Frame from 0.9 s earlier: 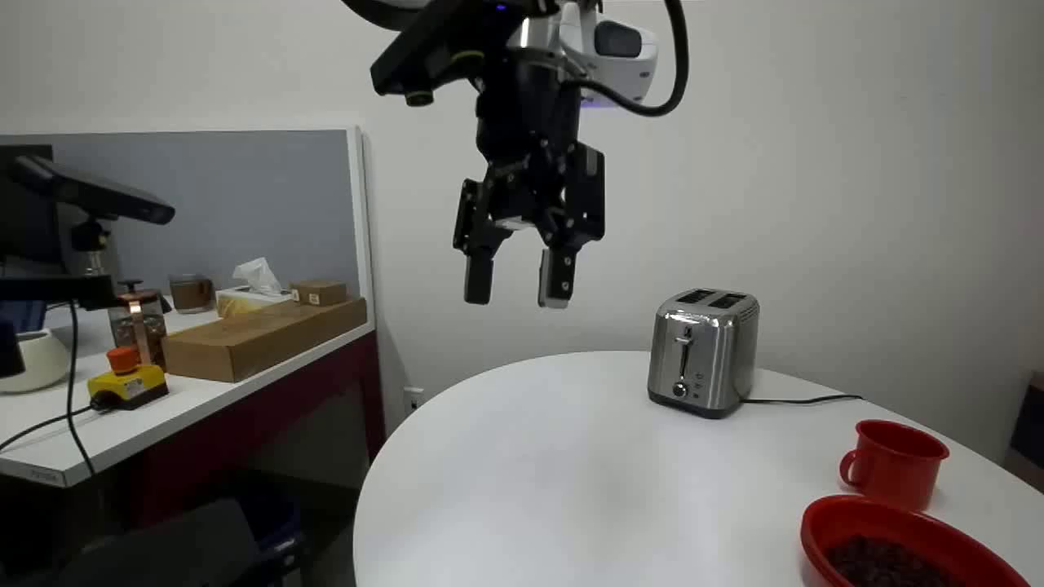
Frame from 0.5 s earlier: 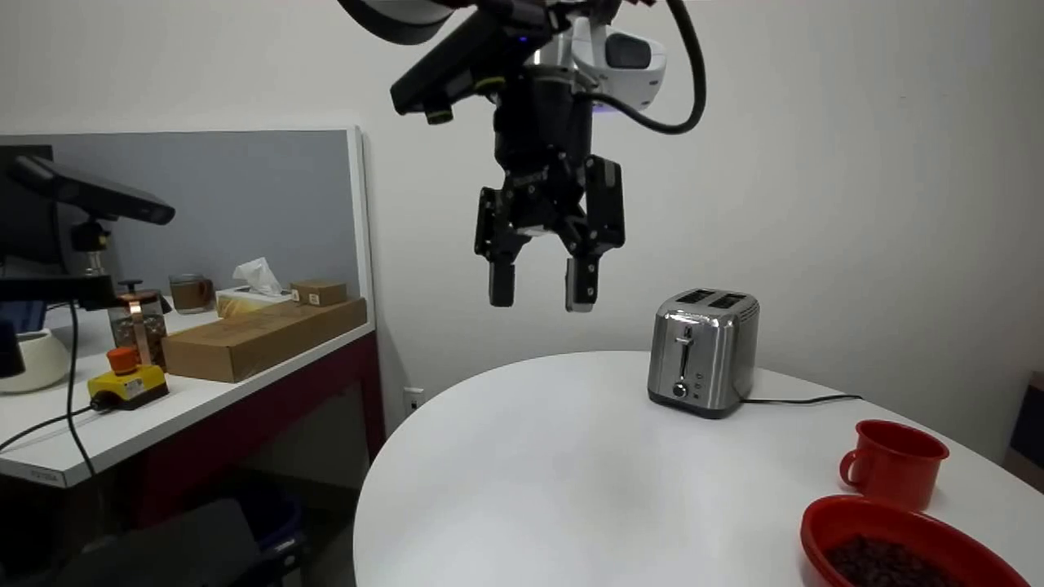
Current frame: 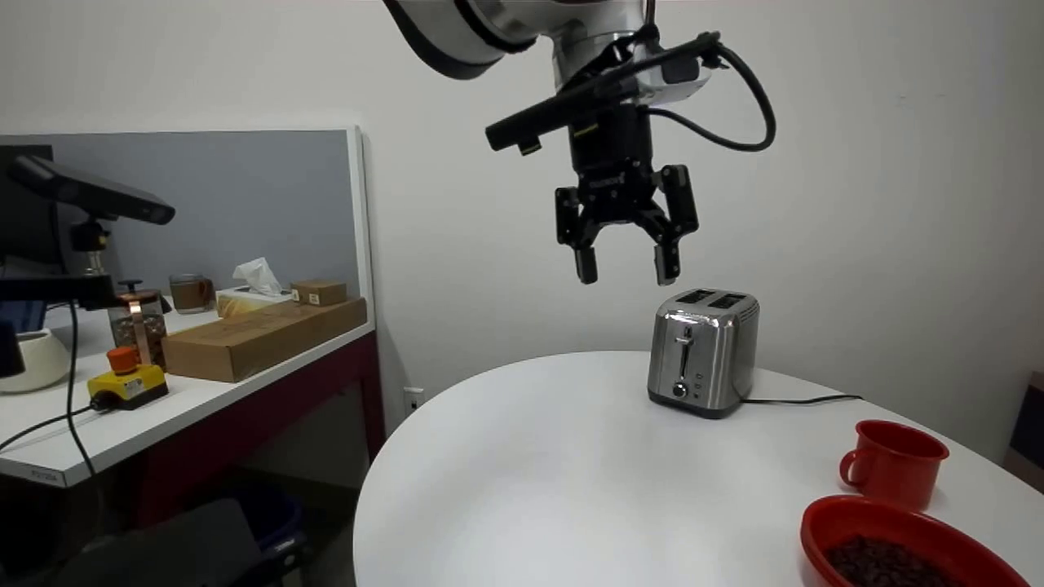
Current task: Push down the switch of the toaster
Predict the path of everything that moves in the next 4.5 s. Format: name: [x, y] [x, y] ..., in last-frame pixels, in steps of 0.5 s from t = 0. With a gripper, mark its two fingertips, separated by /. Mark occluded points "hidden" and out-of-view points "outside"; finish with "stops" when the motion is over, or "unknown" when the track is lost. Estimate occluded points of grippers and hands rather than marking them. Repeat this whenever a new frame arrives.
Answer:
toaster lever switch: [682, 339] [682, 339] [682, 339] [682, 339] [682, 342] [681, 361] [680, 376] stops
black robot gripper: [589, 280]/[666, 282] [665, 270]/[720, 270] [675, 292]/[712, 292] [680, 316]/[699, 316] [683, 338]/[689, 338] [681, 358]/[688, 358] [679, 373]/[690, 375] [677, 370]/[698, 373] [661, 341]/[708, 354] [592, 306]/[648, 323]

